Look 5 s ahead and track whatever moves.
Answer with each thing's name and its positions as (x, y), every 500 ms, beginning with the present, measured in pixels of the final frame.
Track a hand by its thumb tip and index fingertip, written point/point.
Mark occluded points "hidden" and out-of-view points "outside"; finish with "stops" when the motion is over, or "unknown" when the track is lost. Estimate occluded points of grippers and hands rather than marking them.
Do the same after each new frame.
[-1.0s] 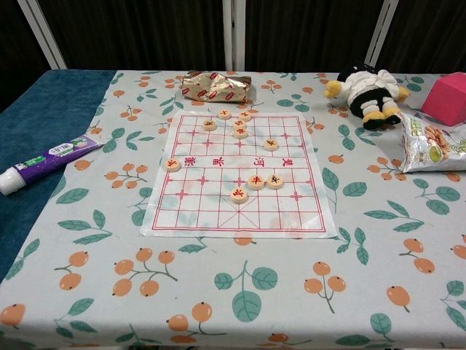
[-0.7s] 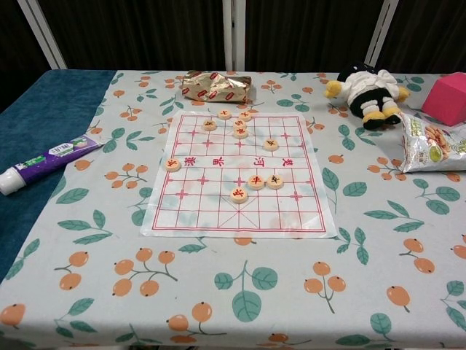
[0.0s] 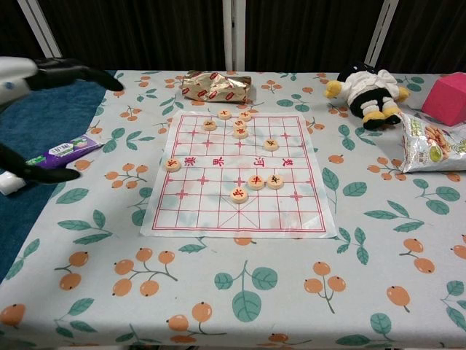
round wooden chess piece with black character: (275, 182) (275, 182) (275, 182) (275, 182) (275, 182) (275, 184) (275, 177) (267, 162) (263, 160) (270, 163) (272, 165)
left robot hand: (79, 174)/(122, 88) (229, 205)/(260, 139) (269, 199)/(291, 149) (272, 190)/(285, 160) (272, 192)/(279, 171) (270, 191)/(274, 175) (269, 184)/(273, 169) (263, 168)/(265, 154) (259, 166)/(262, 152) (265, 168)/(269, 154) (268, 164)/(275, 146)

